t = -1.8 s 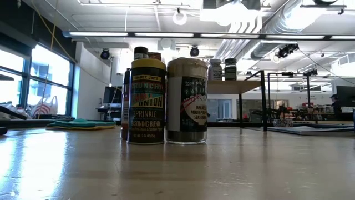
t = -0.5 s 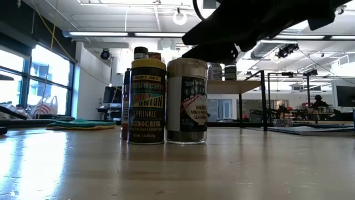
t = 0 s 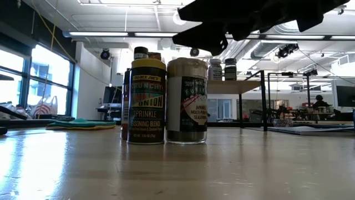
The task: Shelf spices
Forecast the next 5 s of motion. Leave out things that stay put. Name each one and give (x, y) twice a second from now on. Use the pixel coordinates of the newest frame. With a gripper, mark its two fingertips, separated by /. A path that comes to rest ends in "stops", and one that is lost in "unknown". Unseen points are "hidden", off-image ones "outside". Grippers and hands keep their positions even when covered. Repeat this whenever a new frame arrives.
furikake seasoning glass jar: (187, 101) (187, 101) (187, 101) (187, 101) (187, 101) (187, 101) (187, 101) (185, 74) (178, 23) (179, 48) (175, 55)
robot's right gripper: (181, 17)/(174, 40) (175, 23)/(172, 44) (184, 39)/(181, 56) (176, 61)/(175, 73) (171, 53)/(172, 65) (181, 57)/(177, 67) (177, 70)/(177, 79) (176, 31)/(176, 43) (171, 3)/(177, 10) (169, 38)/(175, 44) (166, 44)/(173, 50)

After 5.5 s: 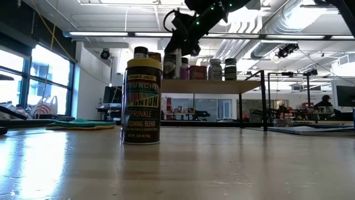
furikake seasoning glass jar: (172, 61) (172, 59) (172, 57) (173, 44) (173, 57) (170, 88) (165, 98) (163, 107) (159, 102) (159, 103) (160, 108)
robot's right gripper: (165, 51)/(171, 56) (165, 53)/(173, 57) (166, 52)/(173, 55) (166, 24)/(172, 30) (168, 50)/(170, 59) (160, 76)/(166, 82) (156, 82)/(164, 87) (154, 90)/(160, 94) (147, 79)/(154, 83) (149, 84)/(155, 88) (148, 78)/(156, 83)

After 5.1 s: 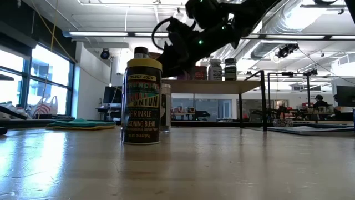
robot's right gripper: (148, 71)/(155, 76) (152, 71)/(158, 74) (155, 88)/(158, 89) (147, 75)/(150, 77) (145, 69)/(148, 71) (150, 102)/(153, 103) (146, 105)/(150, 105) (145, 97)/(149, 98) (134, 110)/(138, 110) (129, 113)/(134, 112) (128, 105)/(132, 103)

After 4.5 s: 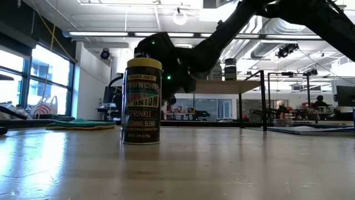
yellow-lidded onion seasoning can: (143, 102) (143, 102) (143, 102) (143, 102) (143, 102) (143, 102) (143, 100) (144, 99) (144, 97) (155, 74) (165, 51)
robot's right gripper: (129, 113)/(134, 112) (128, 105)/(132, 103) (173, 45)/(176, 43) (234, 5)/(233, 9) (194, 19)/(203, 29) (154, 41)/(175, 58) (138, 48)/(159, 68) (131, 63)/(152, 78) (137, 59)/(150, 70) outside (162, 10)/(169, 16)

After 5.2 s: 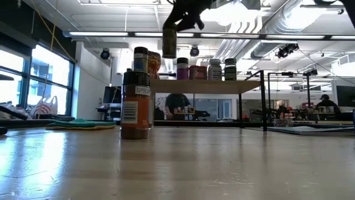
yellow-lidded onion seasoning can: (169, 42) (169, 53) (171, 62) (174, 63) (174, 64) (175, 64) (174, 64) (174, 64) (176, 64) stops
robot's right gripper: (165, 24)/(171, 29) (163, 42)/(169, 46) (164, 47)/(170, 51) (168, 52)/(174, 55) (168, 50)/(177, 54) (173, 38)/(181, 43) (171, 49)/(179, 54) (169, 48)/(176, 52) (171, 45)/(178, 50) (172, 43)/(178, 48) (172, 50)/(177, 54)

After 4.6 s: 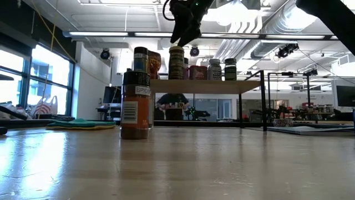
yellow-lidded onion seasoning can: (176, 63) (177, 64) (172, 65) (172, 64) (171, 63) (177, 66) (249, 113) (309, 125) (329, 126) (328, 126) (323, 125)
robot's left gripper: outside outside outside outside outside outside outside outside outside outside (279, 18)/outside
robot's right gripper: (172, 42)/(178, 48) (172, 51)/(178, 55) (170, 51)/(174, 53) (168, 50)/(171, 51) (166, 47)/(169, 49) (168, 53)/(171, 54) (170, 41)/(173, 42) outside outside outside outside

